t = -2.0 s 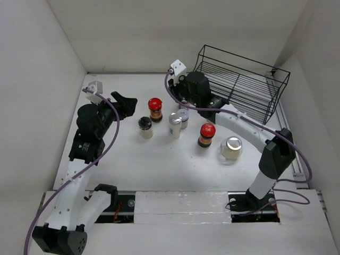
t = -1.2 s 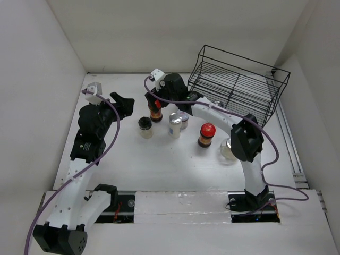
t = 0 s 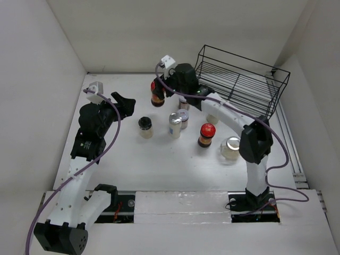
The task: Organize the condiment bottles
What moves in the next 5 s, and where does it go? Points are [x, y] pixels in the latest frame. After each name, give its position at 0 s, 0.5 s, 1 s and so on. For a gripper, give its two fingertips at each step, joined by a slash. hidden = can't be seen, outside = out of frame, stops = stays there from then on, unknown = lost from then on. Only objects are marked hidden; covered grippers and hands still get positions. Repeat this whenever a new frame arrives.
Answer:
red-lidded dark sauce jar: [157, 94] [199, 44] [214, 34] [214, 44] [208, 57] stops
tall white bottle with blue label: [175, 125] [175, 125] [175, 125] [175, 125] [175, 125] [175, 125] [175, 125] [175, 125] [174, 120] [179, 84] [228, 31]
robot's right gripper: [154, 90]/[164, 83] [197, 31]/[211, 27] [212, 24]/[226, 23] [210, 34]/[223, 33] [204, 48]/[217, 46] [206, 43]/[221, 41] [165, 109]/[179, 99] [165, 124]/[179, 113] [170, 122]/[179, 116] [176, 76]/[187, 71] [230, 22]/[244, 20]

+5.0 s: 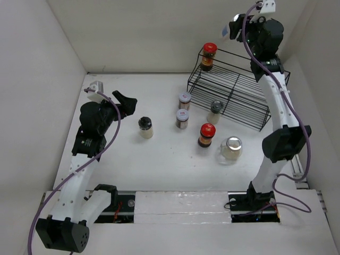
tall white bottle with blue label: [229, 30] [228, 45] [225, 56] [223, 61] stops
red-lidded dark sauce jar: [206, 135] [206, 135] [206, 135] [206, 135] [206, 135] [206, 135] [205, 135] [198, 116] [220, 65] [243, 47] [244, 57]
robot's right gripper: [230, 22]/[244, 21] [227, 37]/[239, 36] [225, 46]/[237, 45] [218, 50]/[233, 49] [222, 51]/[241, 49] [197, 126]/[214, 120] [197, 135]/[214, 130] [193, 130]/[206, 124] [215, 45]/[231, 42] [243, 38]/[258, 38] [237, 47]/[251, 46]

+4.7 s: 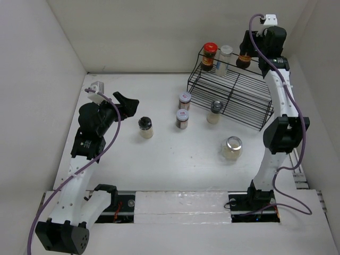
red-lidded dark sauce jar: [246, 53] [242, 60] [237, 66] stops
wide glass jar with silver lid: [231, 149] [231, 149] [231, 149] [231, 149] [231, 149] [231, 149] [231, 148] [230, 147] [212, 92] [207, 72] [207, 73]
robot's right gripper: [241, 45]/[255, 44] [235, 52]/[248, 51] [230, 59]/[246, 59] [239, 48]/[259, 48] [215, 106]/[234, 107] [228, 134]/[246, 138] [226, 139]/[243, 142] [225, 142]/[240, 144] [205, 76]/[221, 75] [200, 63]/[215, 61] [203, 66]/[217, 64]

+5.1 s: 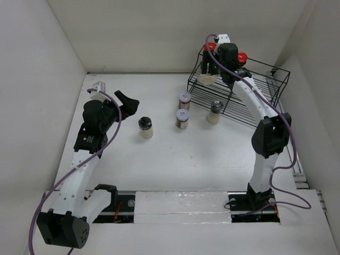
grey-capped shaker bottle: [215, 112] [215, 112] [215, 112] [215, 112] [211, 111] [211, 99] [224, 75] stops
robot's left gripper: [123, 106]/[138, 101] [123, 106]/[138, 101] [124, 107]/[139, 101] [127, 107]/[141, 102] [128, 108]/[142, 103] [129, 109]/[143, 104] [129, 109]/[143, 104] [130, 109]/[143, 104] [130, 110]/[144, 104] [128, 109]/[142, 103] [120, 105]/[135, 99]
robot's right gripper: [202, 66]/[216, 65] [201, 64]/[217, 63] [208, 85]/[226, 84] [208, 108]/[226, 107] [210, 107]/[222, 106] [206, 88]/[220, 86] [220, 66]/[234, 65] [217, 69]/[233, 68] [215, 71]/[223, 70] [169, 119]/[181, 109] [139, 134]/[146, 118]

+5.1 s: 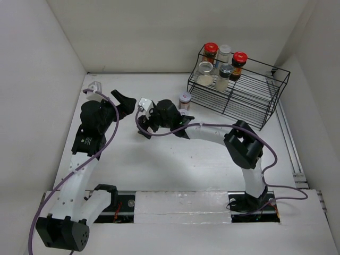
black-capped bottle of pale powder: [146, 127] [148, 124] [150, 123] [151, 122] [160, 113] [207, 74] [223, 79] [239, 85] stops
robot's right gripper: [138, 132]/[146, 117] [141, 127]/[151, 112] [144, 124]/[155, 111] [143, 121]/[154, 108] [147, 121]/[155, 112] [204, 66]/[219, 62] [244, 72]/[259, 73] [234, 78]/[252, 78] [213, 74]/[233, 70] [181, 119]/[195, 112] [176, 117]/[186, 112]

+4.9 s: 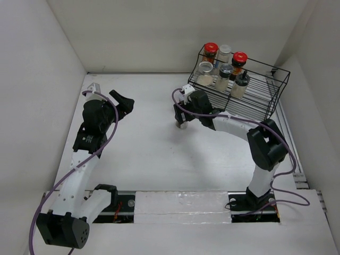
small white-lidded jar: [182, 119] [188, 118] [266, 65] [264, 87] [255, 91] [254, 89] hidden [254, 89] [254, 89] [254, 89] hidden
small white-lidded jar: [184, 101] [184, 101] [184, 101] [184, 101] [184, 101] [184, 101] [184, 101] [184, 101] [184, 102] [192, 98] [238, 67]
robot's right gripper: [175, 117]/[187, 111] [182, 115]/[193, 109] [261, 60]/[279, 62] [260, 80]/[275, 82] [251, 84]/[264, 86] [252, 78]/[268, 81] [220, 73]/[225, 72] [182, 107]/[196, 102] [176, 98]/[189, 94] [177, 104]/[187, 100] [247, 57]/[264, 57]

